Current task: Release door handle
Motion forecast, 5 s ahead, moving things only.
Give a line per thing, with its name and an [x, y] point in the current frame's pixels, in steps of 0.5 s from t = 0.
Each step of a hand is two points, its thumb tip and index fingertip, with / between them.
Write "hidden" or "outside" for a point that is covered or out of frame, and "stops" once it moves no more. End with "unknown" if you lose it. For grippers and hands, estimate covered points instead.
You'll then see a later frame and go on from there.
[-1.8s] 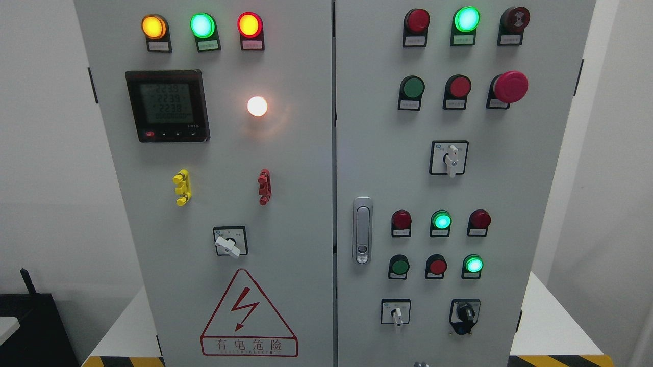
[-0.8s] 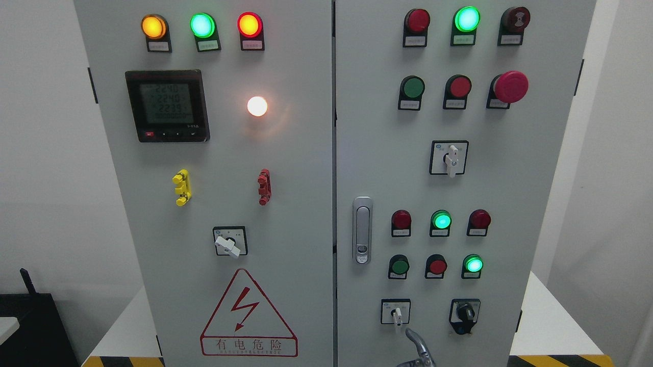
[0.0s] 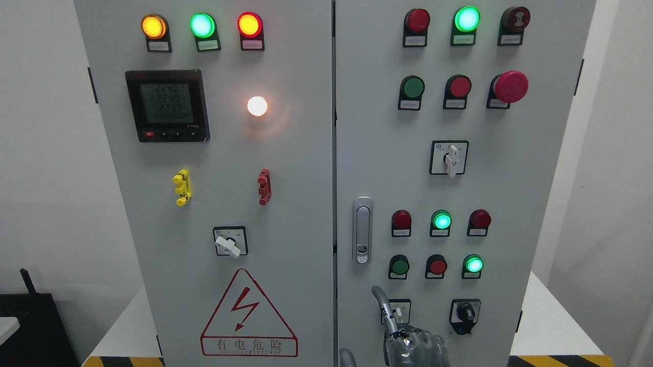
robot hand: [345, 350]/[374, 287] [343, 338]/[370, 278] [341, 327]/[365, 268] [339, 318]/[361, 260] [340, 317]/[362, 258] stops

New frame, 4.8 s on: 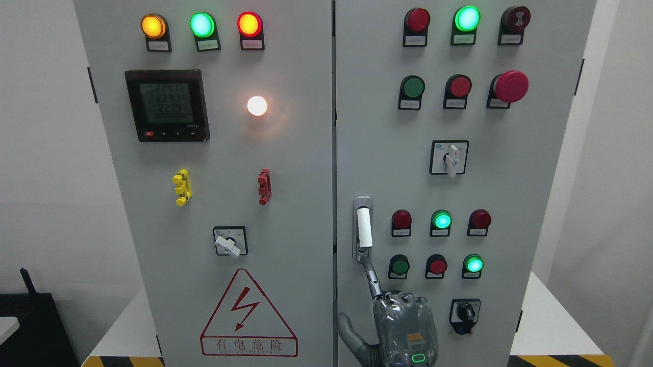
robot hand: [342, 314]/[363, 254] [344, 313]/[365, 253] [352, 319]/[369, 279] [358, 319]/[374, 302] [360, 299]/[383, 310] [358, 289]/[387, 311] [356, 279]/[387, 304] [356, 270]/[388, 295] [355, 264]/[387, 289] [354, 258]/[386, 284] [353, 253]/[386, 280]

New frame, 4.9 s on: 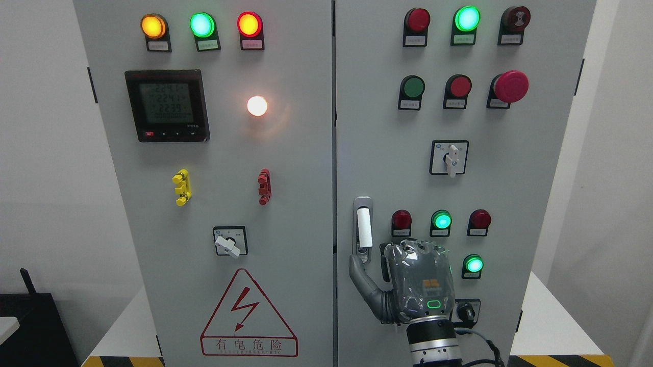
robot hand: [353, 254]/[386, 280] [354, 250]/[386, 276] [354, 247]/[386, 273] [353, 246]/[386, 272] [354, 245]/[387, 270] [355, 245]/[389, 270] [356, 245]/[390, 270] [357, 245]/[391, 270] [358, 244]/[392, 270] [360, 243]/[395, 270] [364, 242]/[400, 269]

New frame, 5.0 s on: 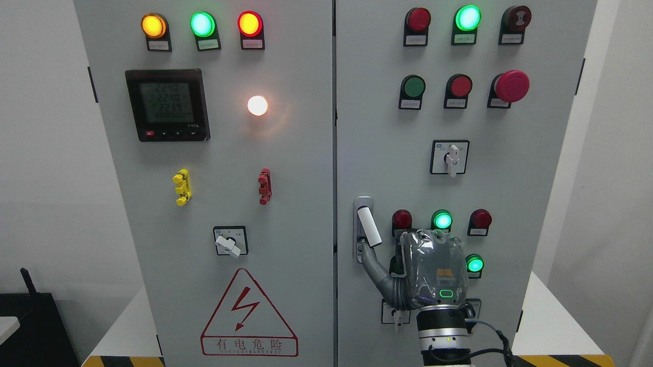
robot hand: [364, 242]/[400, 269] [369, 240]/[405, 267] [373, 238]/[409, 264] [377, 237]/[412, 263] [381, 236]/[415, 262] [382, 234]/[417, 260] [385, 231]/[419, 257] [387, 228]/[421, 253] [388, 226]/[422, 251] [389, 226]/[422, 252] [388, 238]/[419, 263]

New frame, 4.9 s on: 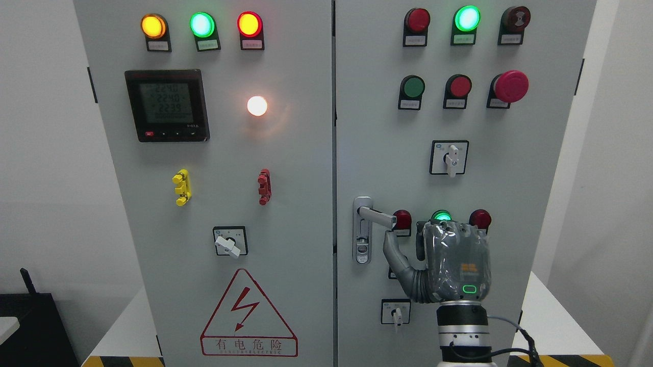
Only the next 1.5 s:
robot hand: [389, 231]/[420, 259] [383, 268]/[412, 280] [395, 290]/[412, 271] [412, 291]/[435, 239]

